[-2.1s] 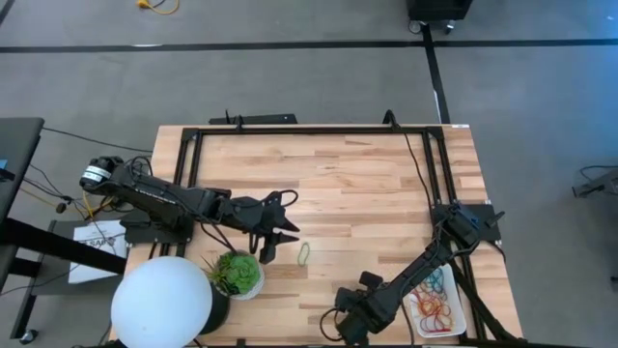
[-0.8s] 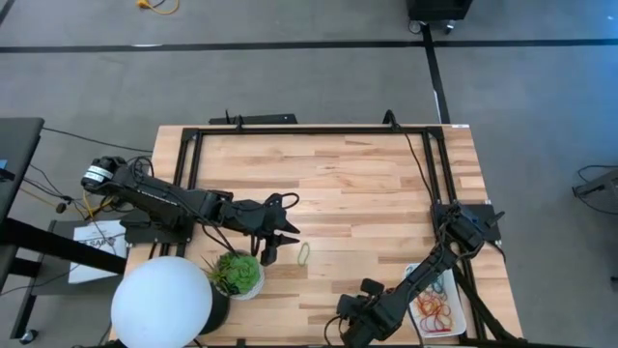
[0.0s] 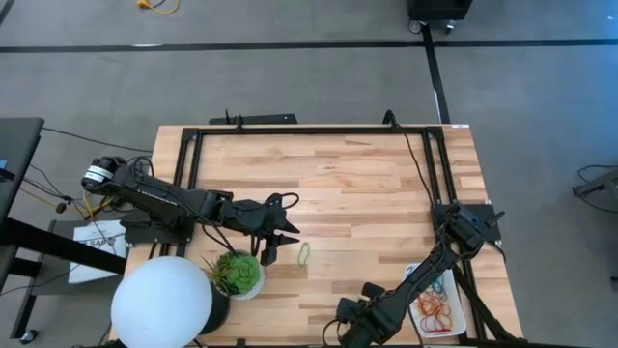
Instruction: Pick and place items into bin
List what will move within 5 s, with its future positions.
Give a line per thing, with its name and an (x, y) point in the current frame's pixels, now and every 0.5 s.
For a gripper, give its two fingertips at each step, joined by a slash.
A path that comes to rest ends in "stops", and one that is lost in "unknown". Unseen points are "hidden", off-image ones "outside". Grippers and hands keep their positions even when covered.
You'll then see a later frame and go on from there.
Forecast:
robot's left gripper: (299, 233)/(299, 240) (299, 233)/(299, 240) (299, 233)/(299, 240) (299, 233)/(298, 240) (301, 234)/(301, 241) (299, 237)/(299, 244) (303, 229)/(304, 236) (298, 227)/(300, 233) (303, 246)/(304, 250) (302, 243)/(304, 247) (308, 245)/(308, 245)
robot's right gripper: (357, 324)/(359, 317) (358, 325)/(360, 318) (363, 325)/(363, 324) (402, 324)/(403, 324) (435, 308)/(435, 308) (426, 317)/(430, 311) (420, 318)/(424, 311) (391, 293)/(396, 286) (371, 327)/(373, 317) (371, 333)/(372, 324) (367, 336)/(368, 327)

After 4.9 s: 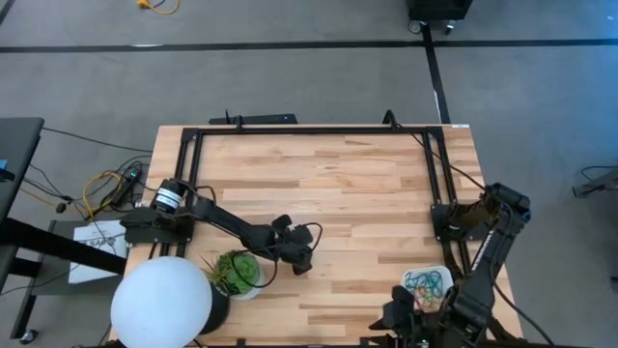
light green rubber band: hidden (367, 277) (409, 289) (414, 291) (397, 286) hidden hidden hidden hidden (298, 226) (316, 248)
robot's left gripper: (302, 243)/(302, 243) (363, 274)/(363, 274) (409, 288)/(409, 288) (413, 285)/(413, 285) (401, 287)/(401, 287) (364, 280)/(364, 280) (317, 246)/(317, 246) (295, 230)/(295, 230) (307, 255)/(307, 255) (284, 209)/(284, 209) (324, 254)/(324, 254)
robot's right gripper: (369, 338)/(369, 328) outside/(381, 338) outside outside/(410, 346) outside/(396, 341) (367, 338)/(367, 328) (367, 326)/(368, 317) (367, 319)/(368, 310) (355, 304)/(356, 296) (359, 270)/(362, 261) (347, 261)/(351, 254)

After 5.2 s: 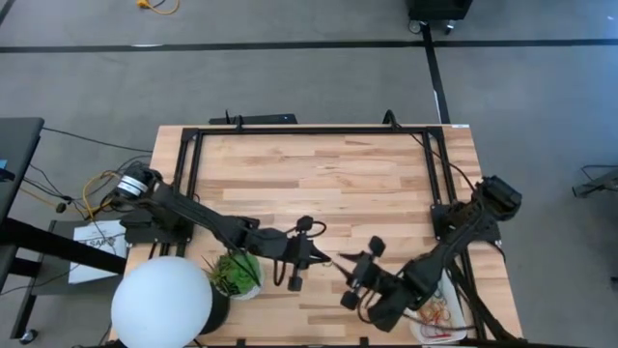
robot's left gripper: (330, 260)/(330, 260) (331, 267)/(331, 267) (330, 267)/(330, 268) (331, 264)/(331, 264) (332, 264)/(332, 264) (332, 264)/(332, 264) (332, 261)/(331, 264) (332, 260)/(331, 265) (332, 260)/(331, 265) (331, 252)/(332, 257) (325, 247)/(326, 253)
robot's right gripper: (335, 261)/(339, 254) (320, 279)/(324, 265) (316, 269)/(319, 262) (323, 278)/(327, 263) (322, 271)/(327, 256) (320, 264)/(322, 257) (323, 265)/(323, 265) (323, 268)/(324, 265) (322, 269)/(324, 261) (327, 266)/(327, 266) (384, 295)/(384, 295)

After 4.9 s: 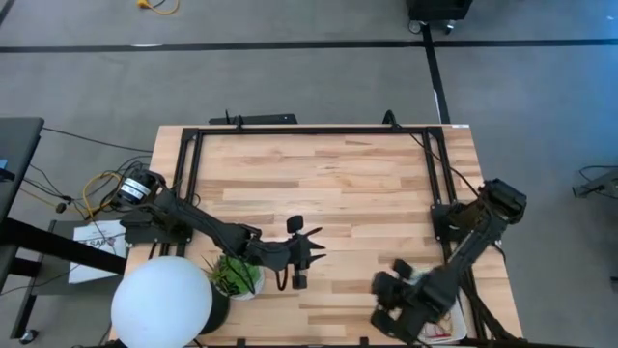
robot's left gripper: (326, 248)/(326, 253) (325, 248)/(326, 253) (325, 248)/(326, 253) (323, 248)/(323, 253) (292, 218)/(292, 224) (241, 196)/(241, 200) (217, 189)/(216, 193) (219, 188)/(218, 192) (235, 204)/(234, 208) (240, 211)/(240, 215) (240, 211)/(240, 215)
robot's right gripper: (368, 289)/(368, 289) (431, 298)/(432, 298) (420, 310)/(426, 303) (403, 339)/(409, 332) (367, 284)/(367, 273) (386, 256)/(380, 246) (406, 232)/(400, 222) stops

